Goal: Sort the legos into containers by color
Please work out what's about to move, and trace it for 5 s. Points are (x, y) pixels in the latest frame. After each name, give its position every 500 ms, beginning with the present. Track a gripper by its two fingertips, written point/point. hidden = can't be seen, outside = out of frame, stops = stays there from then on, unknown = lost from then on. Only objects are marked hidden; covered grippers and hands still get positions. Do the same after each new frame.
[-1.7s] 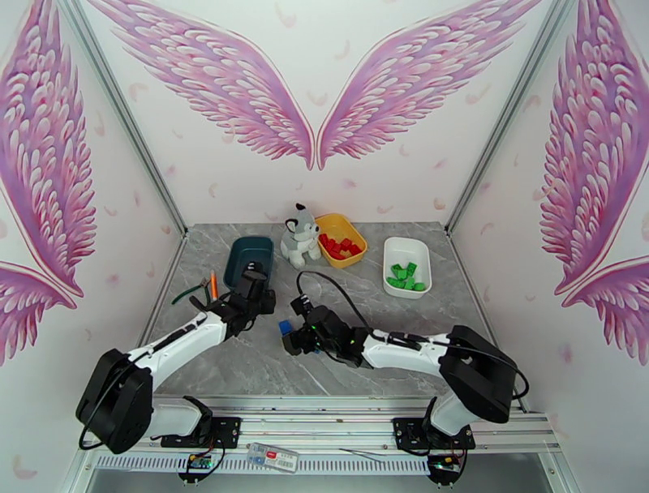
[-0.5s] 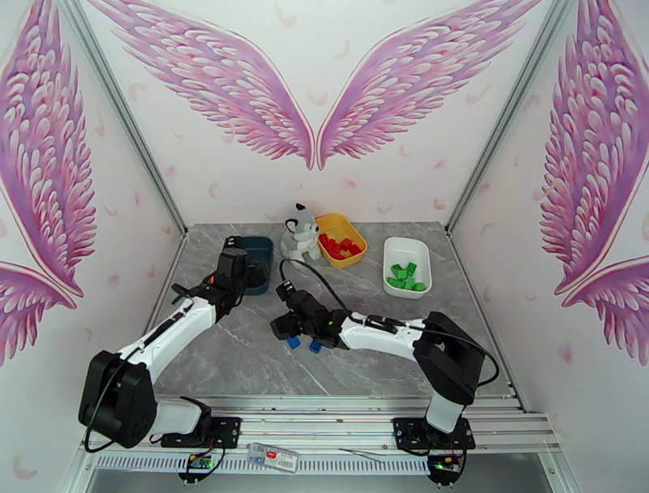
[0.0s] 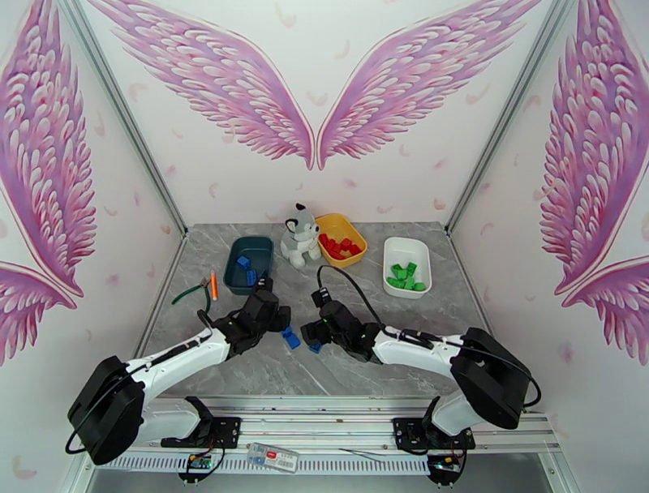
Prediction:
blue lego brick: (286, 329) hidden hidden hidden hidden hidden (259, 282) hidden hidden (259, 282) (259, 282)
left gripper: (264, 315)/(286, 321) (274, 324)/(293, 330) (278, 326)/(291, 331) (279, 327)/(290, 331) (267, 315)/(278, 319) (244, 283)/(255, 285) (239, 265)/(264, 269) (259, 297)/(282, 302) (286, 321)/(306, 328) (308, 340)/(325, 349) (310, 341)/(322, 347)
right gripper: (307, 339)/(305, 329) (311, 341)/(309, 331) (310, 342)/(308, 332) (308, 344)/(306, 334) (305, 346)/(303, 335) (301, 347)/(299, 337) (299, 347)/(297, 337) (309, 345)/(307, 335) (333, 341)/(333, 329) (352, 338)/(354, 325) (350, 340)/(352, 327)

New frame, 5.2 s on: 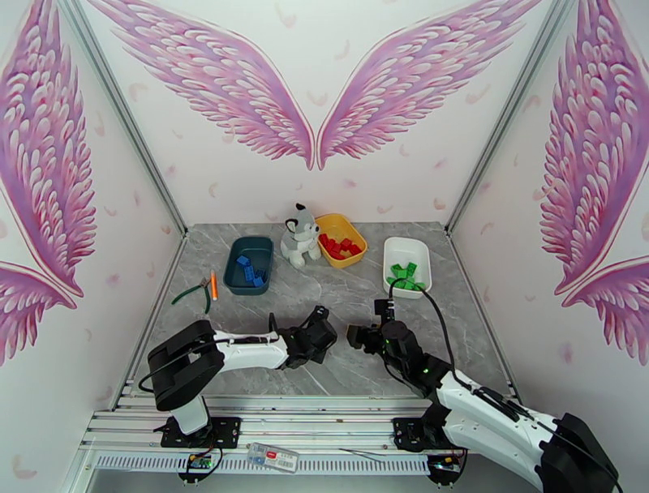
square blue lego brick: hidden (293, 341) (293, 341) (293, 341) (293, 341) hidden hidden hidden hidden hidden (259, 251)
left gripper: (311, 341)/(321, 346) (288, 318)/(298, 321) (248, 281)/(258, 283) (244, 278)/(264, 282) (261, 307)/(285, 312) (281, 333)/(300, 340) (286, 337)/(300, 344) (278, 327)/(289, 332) (255, 299)/(265, 303) (239, 269)/(253, 271) (230, 258)/(259, 260)
right gripper: (350, 341)/(352, 328) (321, 352)/(321, 340) (302, 353)/(301, 343) (303, 352)/(302, 342) (313, 349)/(312, 338) (322, 347)/(322, 335) (324, 349)/(324, 337) (315, 350)/(315, 339) (295, 350)/(294, 340) (281, 346)/(280, 336) (291, 338)/(291, 326)

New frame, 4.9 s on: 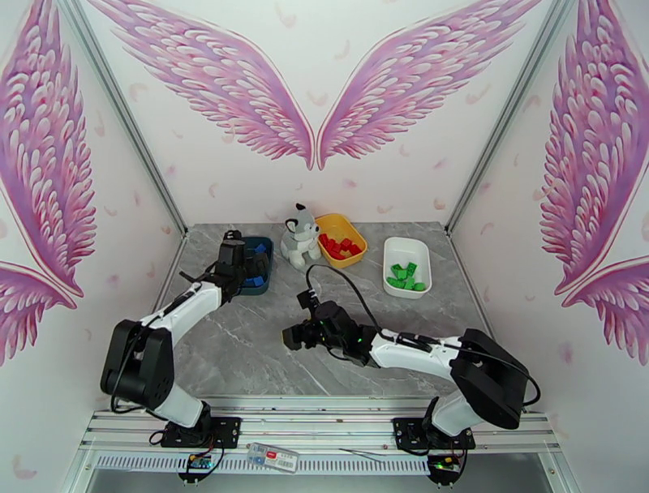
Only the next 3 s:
left gripper: (238, 260)/(265, 262) (198, 253)/(237, 252) (186, 243)/(234, 237) (186, 271)/(229, 264) (187, 293)/(225, 286) stops
right gripper: (287, 343)/(286, 332) (309, 317)/(312, 302) (326, 265)/(370, 263) (361, 276)/(403, 277) (389, 285)/(429, 288) stops

